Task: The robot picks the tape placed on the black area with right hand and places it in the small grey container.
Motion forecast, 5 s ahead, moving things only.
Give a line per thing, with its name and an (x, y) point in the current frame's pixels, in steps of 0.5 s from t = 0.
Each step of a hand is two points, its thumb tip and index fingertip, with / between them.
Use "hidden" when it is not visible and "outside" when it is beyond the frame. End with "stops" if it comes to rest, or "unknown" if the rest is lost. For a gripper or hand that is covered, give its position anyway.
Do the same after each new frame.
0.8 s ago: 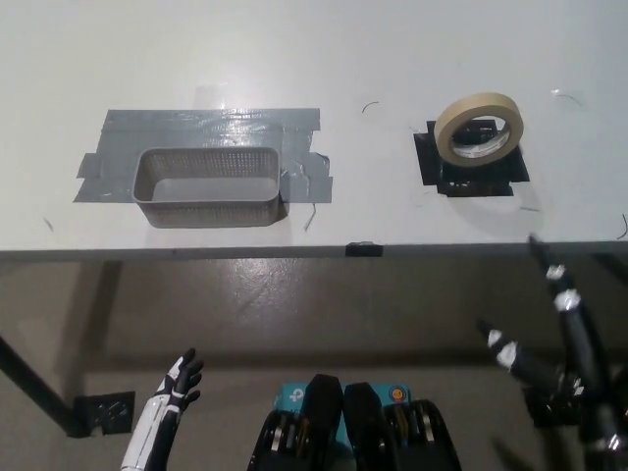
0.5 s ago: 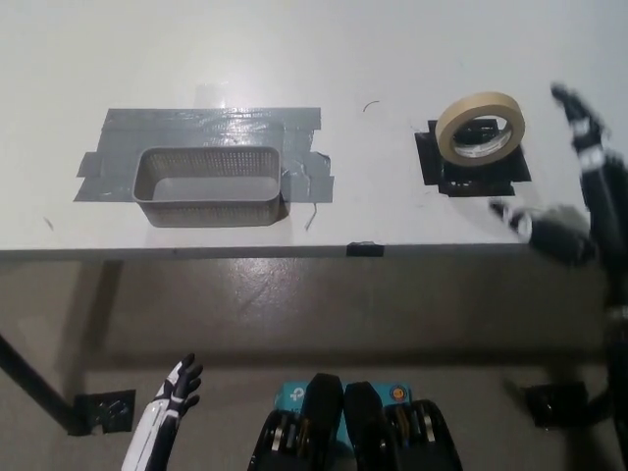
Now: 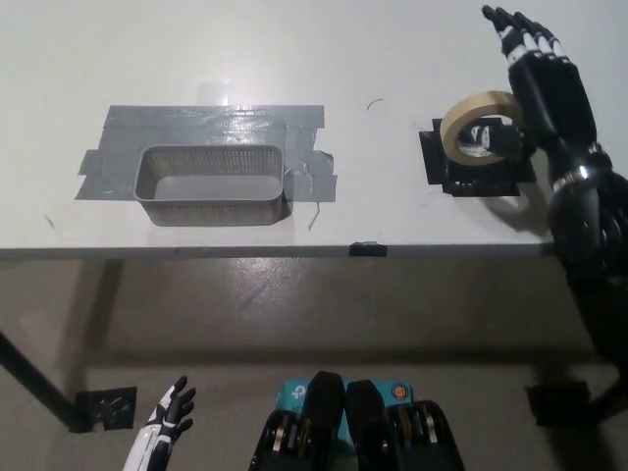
beige masking tape roll: (483, 128) (483, 128) (483, 128) (483, 128) (483, 128) (468, 116) (430, 107) (264, 125) (229, 156) (244, 152) (251, 148)
left robot hand: (192, 391)/(185, 378) (194, 380)/(185, 369) (195, 372)/(187, 362) (197, 371)/(188, 360) (198, 370)/(190, 359) (198, 363)/(190, 351) (200, 357)/(192, 344) (211, 352)/(206, 339) (233, 345)/(227, 332) (246, 349)/(239, 333) (256, 353)/(248, 335)
right robot hand: (458, 138)/(485, 9) (465, 125)/(479, 10) (470, 130)/(479, 31) (479, 130)/(484, 40) (476, 128)/(467, 83) (467, 114)/(446, 63) (434, 102)/(402, 44) (264, 113)/(225, 57) (226, 139)/(189, 76) (246, 133)/(217, 61) (250, 128)/(232, 69)

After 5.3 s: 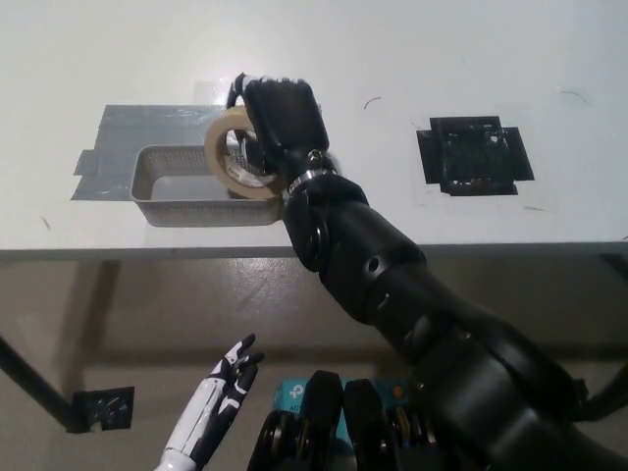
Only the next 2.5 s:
beige masking tape roll: (249, 152) (219, 168) stops
left robot hand: (261, 354)/(253, 336) (275, 353)/(263, 329) (268, 356)/(265, 325) (259, 355)/(257, 329) (233, 333)/(229, 316) (215, 326)/(208, 314)
right robot hand: (237, 132)/(229, 108) (240, 181)/(227, 83) (230, 113)/(230, 0) (350, 190)/(377, 78) (431, 342)/(485, 252) (438, 398)/(488, 303)

